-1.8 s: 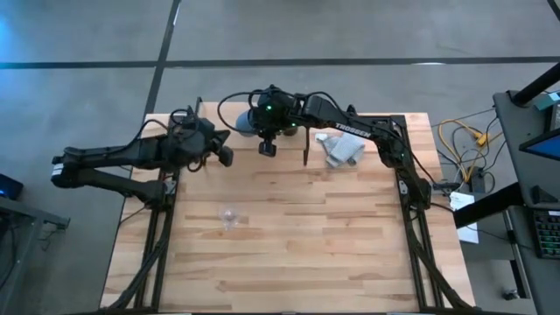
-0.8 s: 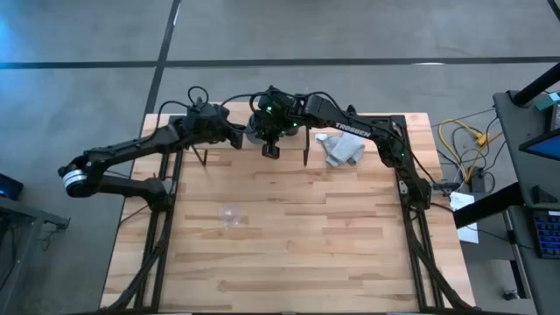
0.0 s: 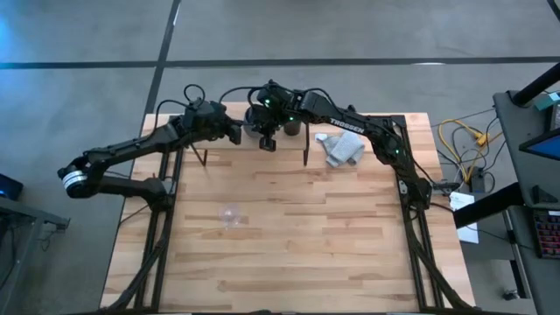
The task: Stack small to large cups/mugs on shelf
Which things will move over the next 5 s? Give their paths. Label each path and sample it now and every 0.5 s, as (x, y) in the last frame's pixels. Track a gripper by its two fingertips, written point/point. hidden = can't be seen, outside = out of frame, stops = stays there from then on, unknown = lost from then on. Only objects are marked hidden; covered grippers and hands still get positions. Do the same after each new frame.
robot's left gripper: (244, 123)/(244, 123) (244, 123)/(244, 123) (240, 119)/(240, 119) (235, 125)/(235, 125) (207, 140)/(207, 140) (203, 171)/(203, 171) (209, 177)/(209, 177) (220, 188)/(220, 188) (232, 183)/(232, 183) (222, 198)/(222, 198) (221, 209)/(221, 209)
robot's right gripper: (251, 130)/(251, 130) (244, 126)/(244, 121) (245, 126)/(245, 120) (253, 124)/(254, 119) (273, 163)/(273, 159) (264, 203)/(264, 199) (253, 200)/(254, 196) (254, 200)/(255, 196) (258, 201)/(259, 196) (264, 201)/(264, 196) (263, 194)/(264, 190)

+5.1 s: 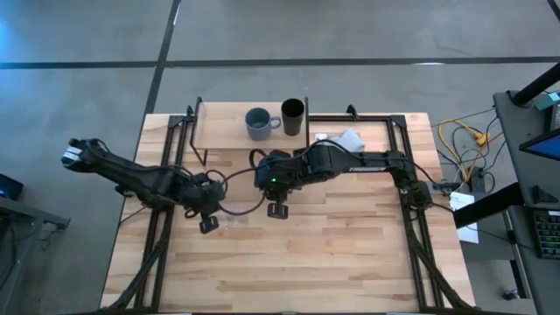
clear cup: (229, 216) (229, 216) (229, 216) (229, 216) (229, 216) (228, 216) (226, 215) (221, 189) (217, 136) (218, 130) (218, 129)
robot's left gripper: (220, 209)/(220, 209) (221, 208)/(221, 208) (221, 212)/(221, 212) (229, 207)/(229, 207) (224, 207)/(224, 207) (221, 204)/(223, 208) (219, 206)/(221, 209) (213, 186)/(213, 186) (211, 123)/(211, 123) (213, 120)/(213, 120) (211, 110)/(214, 114)

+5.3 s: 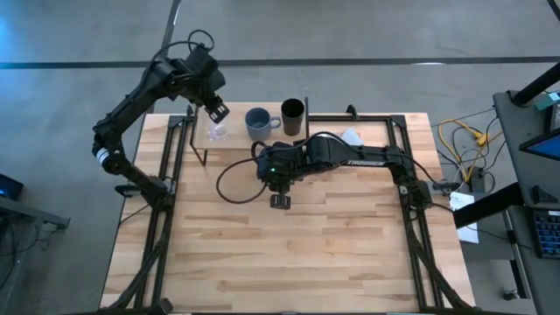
robot's left gripper: (215, 101)/(219, 105) (223, 102)/(223, 103) (226, 105)/(226, 105) (218, 104)/(218, 104) (224, 106)/(224, 106) (224, 106)/(224, 106) (224, 105)/(224, 105) (223, 105)/(223, 105) (223, 105)/(223, 105) (224, 108)/(224, 108) (212, 137)/(212, 137)
robot's right gripper: (267, 184)/(268, 180) (264, 168)/(264, 168) (265, 143)/(265, 143) (264, 138)/(264, 138) (264, 131)/(264, 131) (261, 129)/(261, 129) (254, 131)/(254, 131) (252, 135)/(252, 135) (258, 132)/(260, 129) (288, 147)/(289, 144) (320, 163)/(320, 163)

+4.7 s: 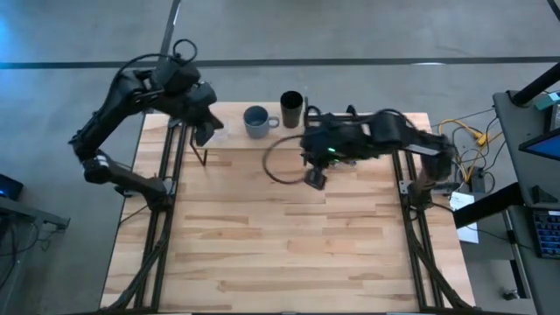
robot's left gripper: (223, 124)/(223, 124) (200, 134)/(200, 134) (190, 146)/(190, 146) (177, 156)/(177, 156) (183, 158)/(183, 158) (189, 164)/(189, 164) (195, 166)/(195, 166) (203, 173)/(203, 173) (201, 172)/(201, 172) (203, 165)/(203, 165) (213, 170)/(213, 170)
robot's right gripper: (301, 155)/(301, 155) (328, 156)/(329, 155) (333, 163)/(333, 162) (339, 178)/(339, 177) (341, 167)/(341, 166) (341, 168)/(341, 168) (344, 173)/(344, 173) (359, 172)/(359, 171) (367, 171)/(367, 171) (365, 174)/(365, 173) (362, 174)/(362, 174)

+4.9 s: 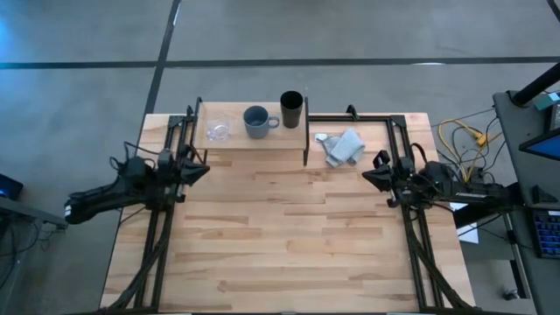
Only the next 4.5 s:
robot's left gripper: (211, 168)/(211, 168) (216, 172)/(216, 172) (220, 175)/(220, 175) stops

